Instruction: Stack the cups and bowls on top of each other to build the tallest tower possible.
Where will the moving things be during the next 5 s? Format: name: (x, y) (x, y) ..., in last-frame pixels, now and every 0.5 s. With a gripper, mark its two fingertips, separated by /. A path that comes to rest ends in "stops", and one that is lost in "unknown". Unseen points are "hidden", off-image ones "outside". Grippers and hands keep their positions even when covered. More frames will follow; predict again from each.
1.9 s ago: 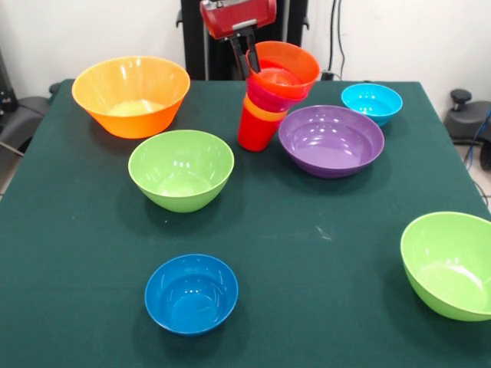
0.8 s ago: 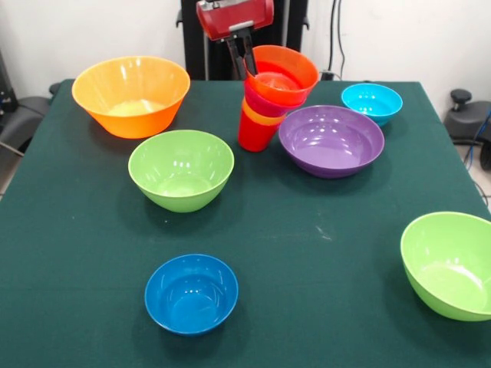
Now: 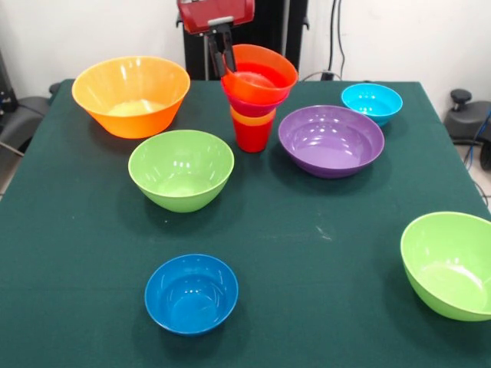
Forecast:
translucent red-orange bowl: (260, 74) (255, 74) (260, 74) (261, 74) (260, 73) (260, 70) (264, 67) (269, 63) stops
small pink bowl: (255, 90) (252, 90) (256, 89) (257, 89) (255, 89) (256, 87) (260, 85) (264, 84) stops
gripper: (231, 73)/(231, 73) (226, 72)/(226, 72) (232, 73)/(232, 73) (233, 73)/(233, 73) (231, 72)/(231, 72) (231, 70)/(231, 70) (237, 69)/(237, 69) (242, 66)/(242, 66) stops

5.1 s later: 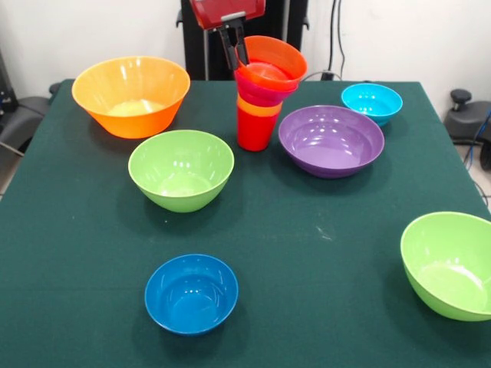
translucent red-orange bowl: (272, 63) (273, 63) (275, 63) (275, 65) (278, 68) (276, 70) (265, 71) (268, 69) (270, 68) (272, 69) (276, 66)
small pink bowl: (265, 84) (267, 84) (268, 84) (268, 85) (269, 87) (268, 87) (261, 85) (265, 83) (267, 82) (268, 82) (251, 81)
gripper: (244, 66)/(244, 66) (247, 66)/(247, 66) (247, 66)/(247, 66) (248, 67)/(248, 67) (251, 68)/(251, 68) (250, 68)/(250, 68) (239, 71)/(239, 71) (238, 73)/(238, 73) (240, 75)/(240, 75) (244, 74)/(244, 74) (248, 66)/(248, 66)

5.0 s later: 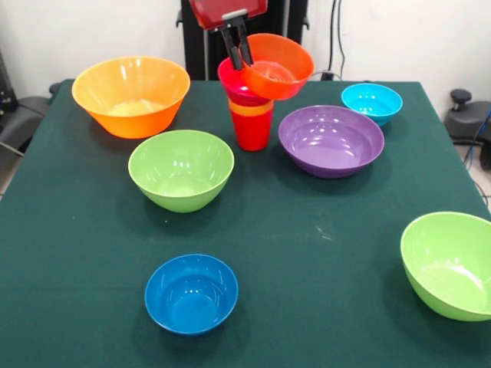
translucent red-orange bowl: (276, 66) (276, 64) (275, 62) (272, 51) (261, 48) (263, 46) (261, 44) (257, 50) (259, 55) (265, 59) (265, 59)
gripper: (248, 66)/(248, 66) (248, 62)/(248, 62) (247, 61)/(247, 61) (240, 48)/(240, 48) (227, 45)/(227, 45) (233, 44)/(233, 44) (233, 41)/(233, 41) (229, 46)/(229, 46) (233, 53)/(233, 53) (242, 55)/(242, 55) (240, 57)/(240, 57)

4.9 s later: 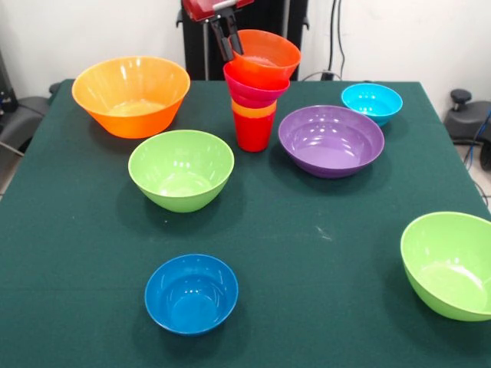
gripper: (239, 56)/(239, 56) (240, 57)/(240, 57) (244, 57)/(244, 57) (241, 55)/(241, 55) (238, 51)/(238, 51) (229, 52)/(229, 52) (232, 56)/(232, 56) (235, 60)/(235, 60) (237, 60)/(237, 60) (236, 60)/(236, 60) (231, 62)/(231, 62)

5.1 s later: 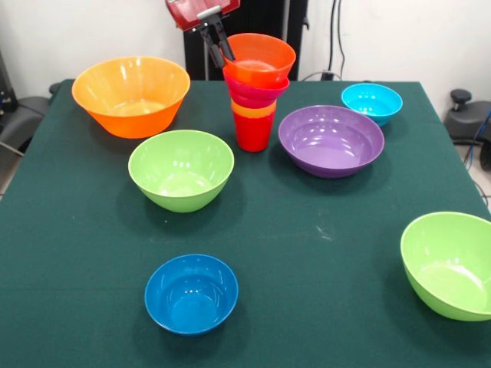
translucent red-orange bowl: (259, 61) (259, 61) (261, 62) (258, 63) (257, 63) (252, 65) (241, 66) (246, 66) (255, 66) stops
small pink bowl: (256, 83) (256, 83) (257, 84) (257, 84) (255, 85) (250, 85) (241, 86) (245, 86) (253, 85) stops
gripper: (231, 62)/(231, 62) (232, 62)/(232, 62) (234, 66)/(234, 66) (230, 74)/(230, 74) (229, 74)/(229, 74) (223, 71)/(223, 71) (210, 66)/(210, 66) (215, 67)/(215, 67) (232, 68)/(232, 68) stops

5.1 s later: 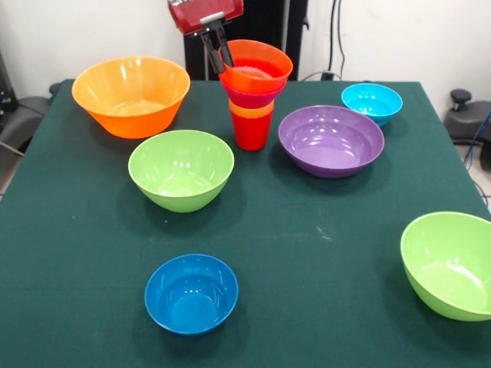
gripper: (230, 69)/(230, 69) (239, 65)/(220, 73) (243, 64)/(218, 74) (244, 59)/(219, 69) (256, 46)/(229, 55) (295, 56)/(267, 65) (348, 82)/(318, 94) (364, 110)/(334, 121) (360, 149)/(329, 159) (360, 172)/(328, 182) (383, 183)/(350, 193)

